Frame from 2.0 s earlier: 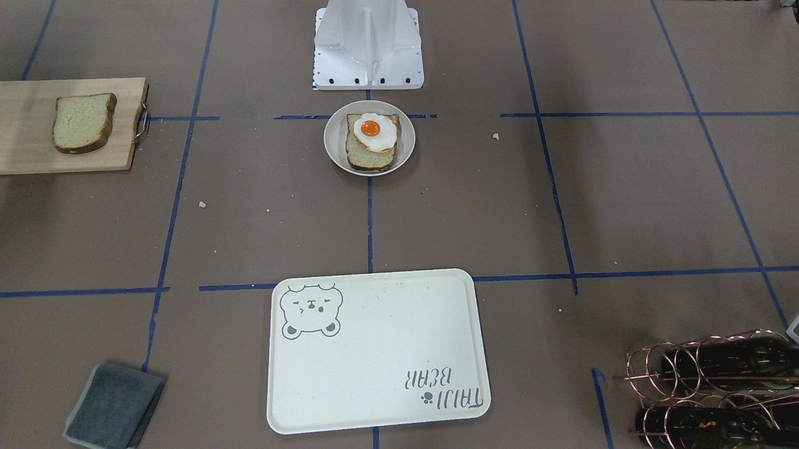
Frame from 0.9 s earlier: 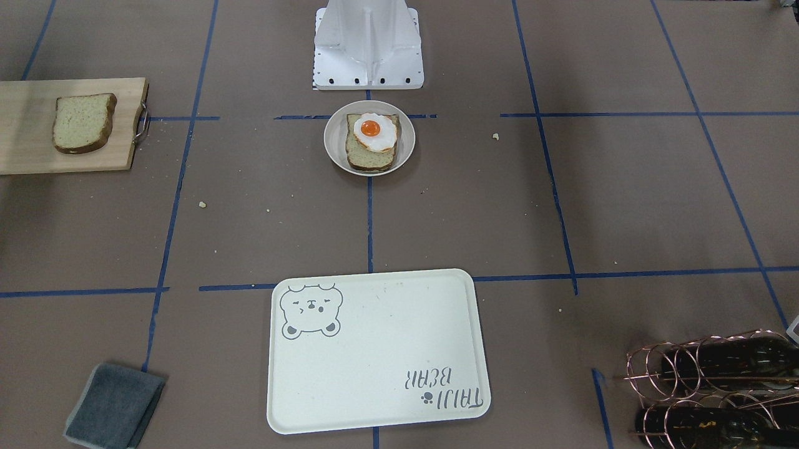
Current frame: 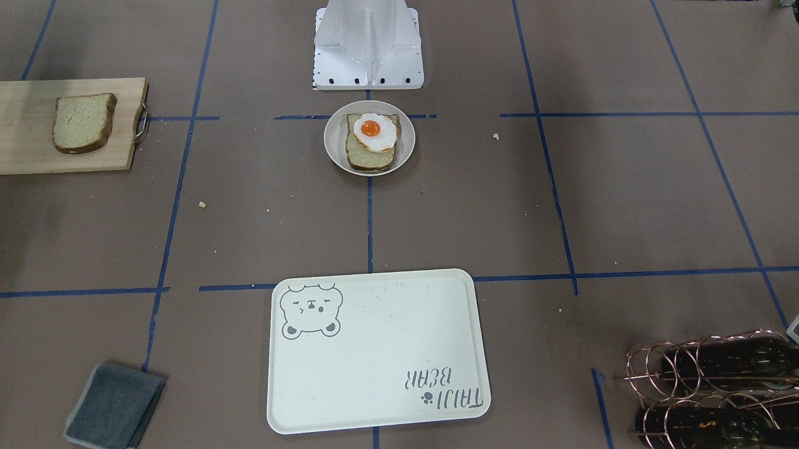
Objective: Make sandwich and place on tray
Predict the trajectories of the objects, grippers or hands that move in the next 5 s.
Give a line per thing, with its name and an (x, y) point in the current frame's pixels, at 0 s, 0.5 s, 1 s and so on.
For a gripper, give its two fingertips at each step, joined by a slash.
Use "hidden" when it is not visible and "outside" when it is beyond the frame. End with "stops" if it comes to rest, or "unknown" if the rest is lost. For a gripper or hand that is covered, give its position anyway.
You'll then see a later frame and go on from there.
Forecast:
plain bread slice: (84, 123) (84, 123) (84, 123) (86, 122) (89, 121) (92, 120) (100, 113) (142, 114) (200, 118) (269, 123) (338, 128)
robot's right gripper: outside (24, 124)/outside (43, 129)/(11, 137) (72, 134)/(44, 141) (76, 132)/(51, 139) (70, 129)/(66, 130) (72, 123)/(70, 124) (97, 106)/(96, 107) (187, 128)/(186, 129) (314, 127)/(313, 127) (345, 132)/(344, 133)

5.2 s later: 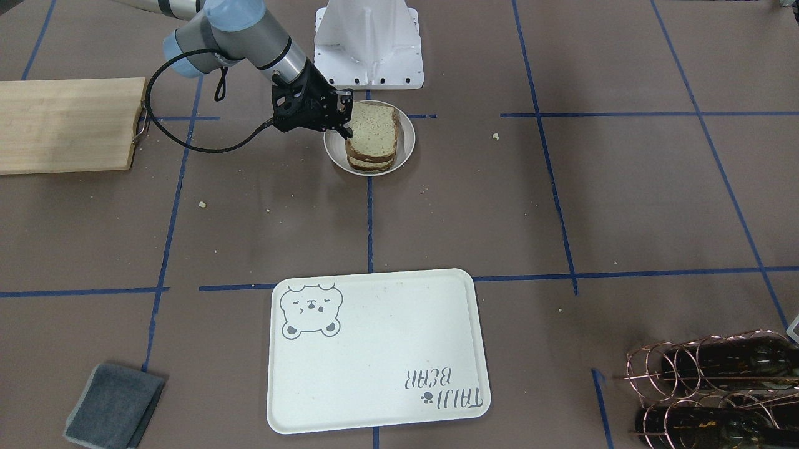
robot's left gripper: outside outside outside outside outside (786, 164)/(734, 135) (622, 155)/(586, 123) (528, 149)/(494, 129) (457, 144)/(431, 136) (422, 138)/(402, 133) (419, 139)/(403, 135)
robot's right gripper: (349, 135)/(347, 136) (350, 139)/(349, 139) (348, 148)/(329, 154) (282, 176)/(237, 184) (142, 203)/(89, 210) outside outside outside stops

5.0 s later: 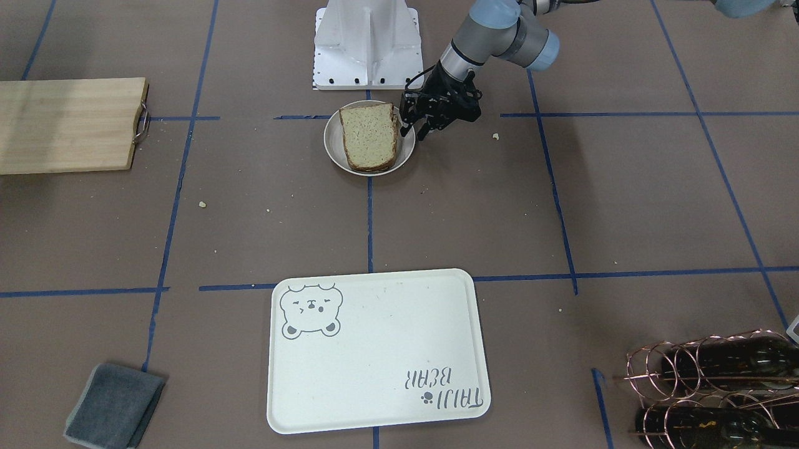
plain bread slice: (370, 136) (365, 140) (360, 144) (357, 175) (358, 241) (359, 306) (361, 333) stops
round white plate: (370, 137) (365, 141) (360, 145) (358, 176) (362, 240) (365, 304) (366, 330) stops
bread slice with egg topping: (372, 142) (367, 146) (362, 150) (361, 181) (363, 245) (365, 308) (366, 334) stops
robot's left gripper: (419, 139)/(403, 135) (409, 137)/(408, 137) (404, 136)/(403, 135) (398, 175)/(396, 174) (404, 265)/(402, 265) (420, 322)/(418, 322) (425, 327)/(417, 326) (480, 310)/(435, 298) (576, 234)/(528, 219) (748, 184)/(696, 167) outside

